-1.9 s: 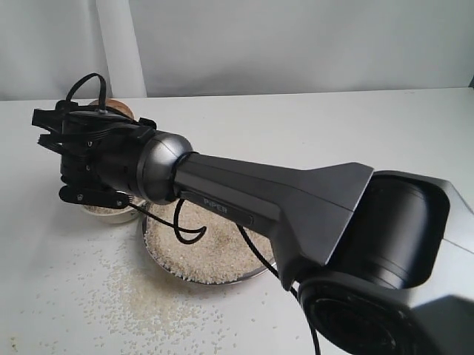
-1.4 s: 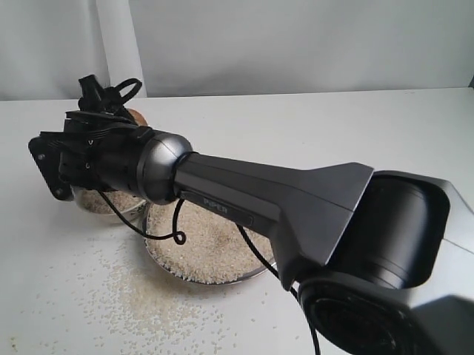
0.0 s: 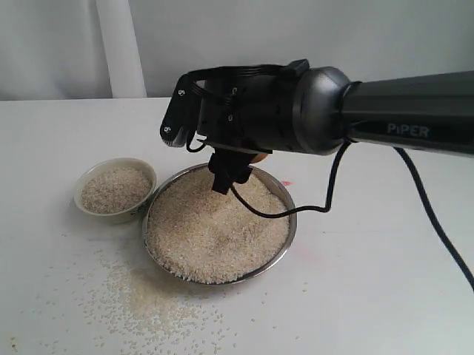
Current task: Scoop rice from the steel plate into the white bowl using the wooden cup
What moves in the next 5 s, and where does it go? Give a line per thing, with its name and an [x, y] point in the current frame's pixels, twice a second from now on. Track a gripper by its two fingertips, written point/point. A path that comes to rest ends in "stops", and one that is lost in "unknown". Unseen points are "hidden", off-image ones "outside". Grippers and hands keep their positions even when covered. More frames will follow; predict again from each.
wooden cup: [248, 135] hidden hidden hidden [206, 185] [201, 206] [201, 210] [203, 208] [200, 204] [196, 200] [194, 187]
robot's right gripper: [239, 153]/[259, 106] [246, 161]/[231, 118] [246, 162]/[225, 123] [231, 172]/[208, 132] [216, 188]/[191, 149] [214, 200]/[188, 161] [214, 216]/[189, 174] [215, 223]/[201, 177] [205, 230]/[203, 183] [198, 230]/[204, 183] [204, 217]/[217, 173]

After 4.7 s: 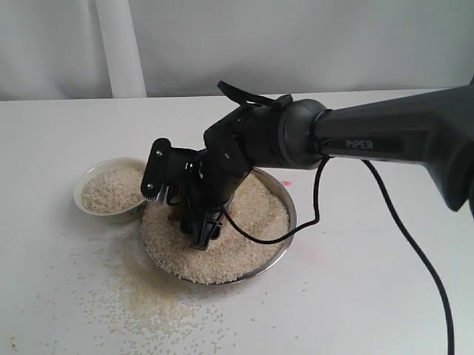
wooden cup: [196, 198] [194, 180] [191, 162] [140, 112] [123, 146] hidden [124, 126] [128, 131] [128, 133] [115, 134] [117, 132]
robot's right gripper: [196, 227]/[204, 182] [203, 214]/[220, 169] [196, 197]/[217, 153] [156, 134]/[160, 80] [144, 153]/[128, 104] [135, 135]/[105, 91] [143, 135]/[112, 92] [151, 133]/[119, 91] [148, 135]/[108, 101] [140, 129]/[92, 104] [147, 137]/[100, 111]

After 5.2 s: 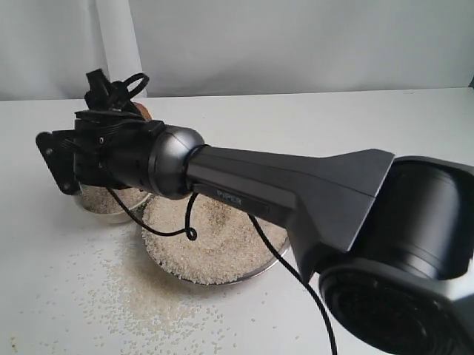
wooden cup: [122, 129] hidden hidden hidden hidden hidden hidden hidden [207, 208] [204, 203] [198, 192]
robot's right gripper: [139, 139]/[117, 92] [129, 108]/[149, 57] [232, 135]/[240, 79] [270, 164]/[246, 120] [264, 178]/[235, 141] [254, 189]/[224, 153] [228, 211]/[201, 173] [214, 224]/[194, 181] [209, 228]/[202, 181] [203, 232]/[208, 185] [198, 211]/[211, 166]

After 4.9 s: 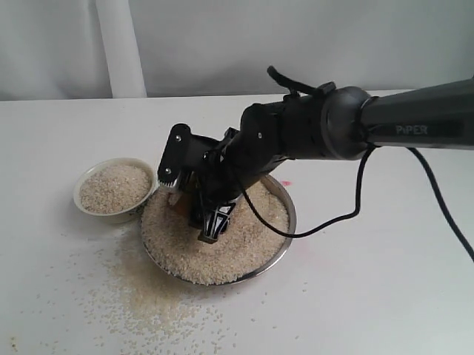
wooden cup: [196, 193] [209, 186] [181, 147] [133, 134] [126, 141] [130, 134] hidden hidden hidden hidden hidden
robot's right gripper: [197, 221]/[208, 176] [205, 213]/[226, 169] [186, 177]/[204, 130] [135, 151]/[129, 99] [139, 147]/[118, 100] [141, 141]/[112, 99] [137, 147]/[107, 104] [139, 142]/[105, 102] [146, 132]/[102, 101] [147, 125]/[98, 103] [133, 122]/[79, 108]

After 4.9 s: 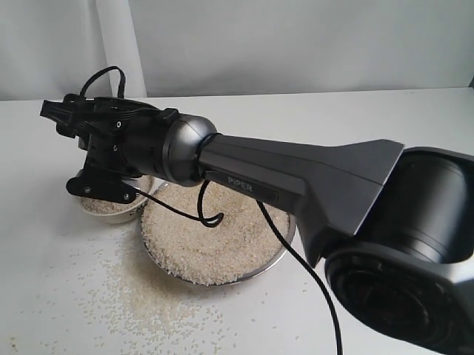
wooden cup: hidden hidden [104, 78] [156, 108] [362, 111] [378, 139] [376, 164] [374, 188] [377, 198] [380, 203] [380, 203]
robot's right gripper: [136, 121]/[83, 106] [136, 149]/[111, 104] [91, 88]/[134, 49] [141, 122]/[188, 92] [331, 125]/[382, 110] [346, 148]/[395, 138] [338, 185]/[383, 174] [346, 198]/[392, 189] [346, 198]/[392, 188] [342, 199]/[397, 187] [345, 176]/[403, 164]

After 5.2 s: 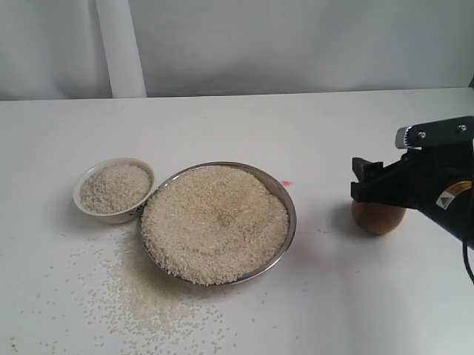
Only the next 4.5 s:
robot's right gripper: [353, 164]/[406, 153] [392, 114]/[392, 114] [404, 89]/[404, 89] [470, 77]/[470, 77] outside outside outside outside stops

